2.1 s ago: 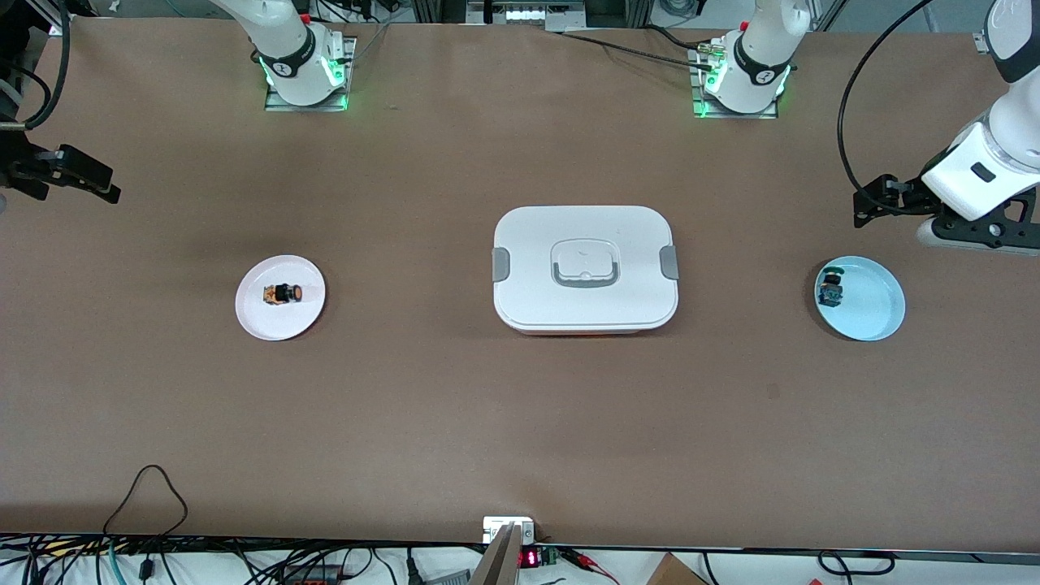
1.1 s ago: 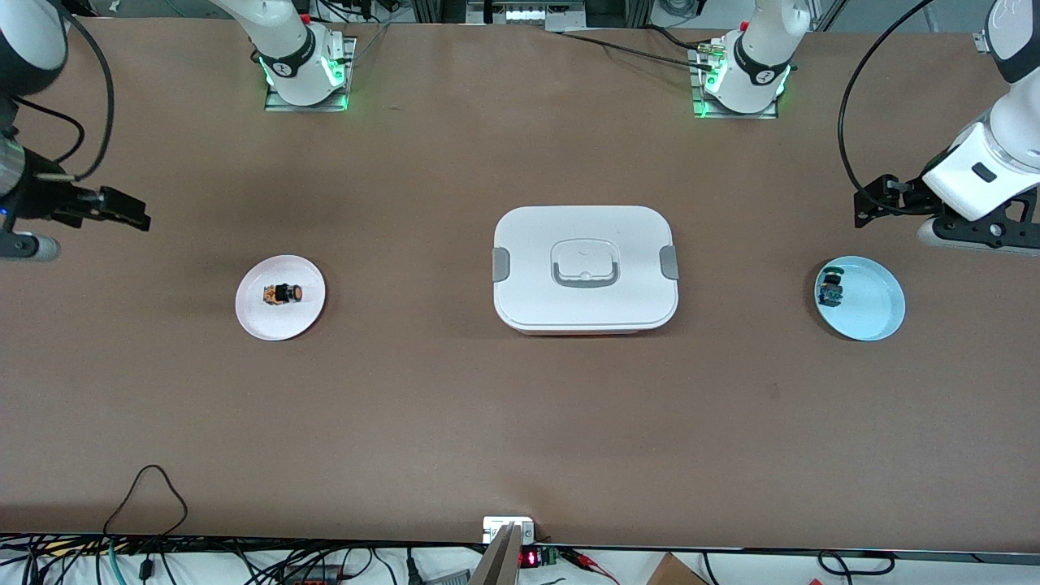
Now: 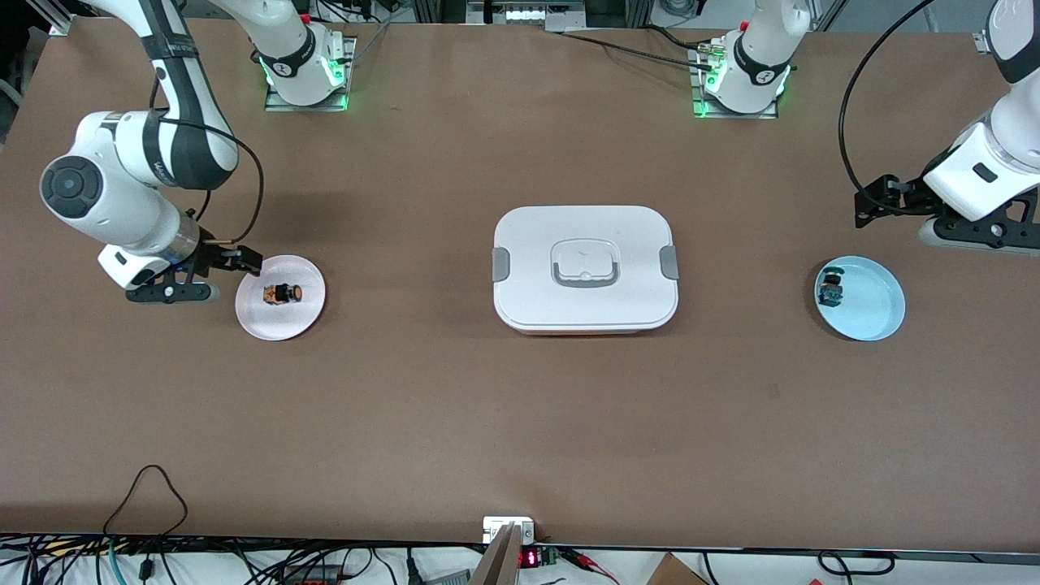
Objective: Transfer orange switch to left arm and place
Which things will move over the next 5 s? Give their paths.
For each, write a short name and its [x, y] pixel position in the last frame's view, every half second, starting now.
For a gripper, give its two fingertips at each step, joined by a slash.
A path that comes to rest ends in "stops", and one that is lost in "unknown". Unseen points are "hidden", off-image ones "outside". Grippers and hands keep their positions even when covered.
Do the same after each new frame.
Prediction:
orange and black switch: [283, 294] [283, 294] [283, 294] [283, 294] [283, 294] [283, 294] [283, 294] [283, 294] [283, 294] [273, 297] [267, 310]
robot's right gripper: [207, 273]/[254, 272] [239, 279]/[283, 276] [256, 287]/[297, 283] [262, 293]/[302, 286] [259, 295]/[300, 287] [258, 299]/[297, 282] [259, 300]/[296, 280] [255, 301]/[293, 282] [264, 297]/[294, 282] [258, 301]/[287, 287] [243, 318]/[275, 300]

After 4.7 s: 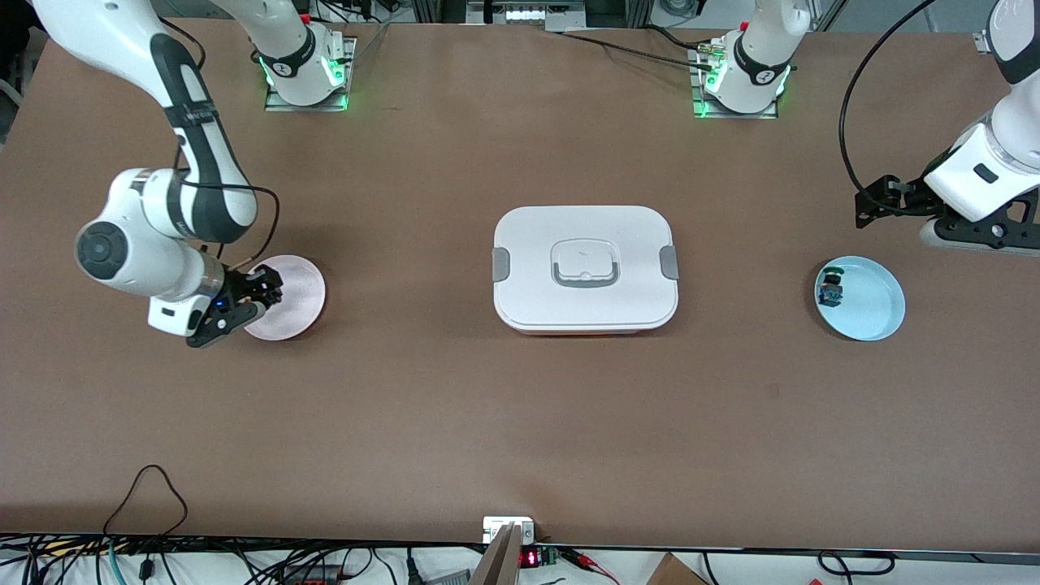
orange and black switch: [265, 299] [269, 317] [357, 292] [432, 246] [508, 201] [552, 174] [557, 171] [559, 169] [558, 166] [565, 163] [646, 190]
robot's left gripper: [859, 223]/[924, 230] [859, 223]/[924, 230] [827, 207]/[883, 216] [741, 167]/[771, 186] [694, 176]/[692, 191] [609, 184]/[604, 196] [551, 173]/[556, 185] [551, 177]/[554, 186] [549, 177]/[551, 184] [551, 173]/[554, 180] [629, 193]/[640, 205]
robot's right gripper: [247, 308]/[277, 292] [258, 325]/[290, 304] [349, 312]/[375, 277] [468, 268]/[481, 220] [537, 223]/[543, 169] [563, 201]/[564, 147] [566, 198]/[567, 144] [569, 195]/[569, 142] [569, 194]/[569, 141] [552, 207]/[553, 134] [455, 260]/[459, 187]

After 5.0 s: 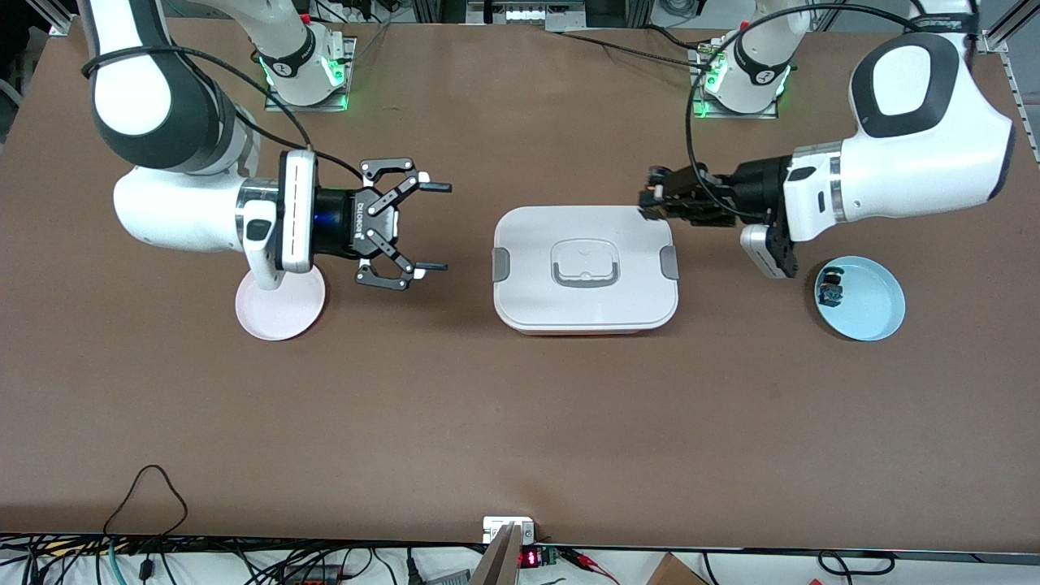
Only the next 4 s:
orange and black switch: [655, 193] [736, 242] hidden hidden hidden [868, 301] stops
robot's left gripper: [638, 198]/[650, 210] [721, 245]/[738, 258] [836, 285]/[847, 303] [870, 298]/[874, 317] [859, 292]/[862, 312] [869, 273]/[877, 315] [899, 230]/[923, 273] [878, 220]/[929, 248] [879, 239]/[943, 241]
robot's right gripper: [450, 262]/[454, 190] [422, 265]/[431, 207] [354, 266]/[388, 236] [214, 252]/[270, 242] [65, 246]/[128, 250] [78, 244]/[137, 248] [49, 223]/[113, 226] stops

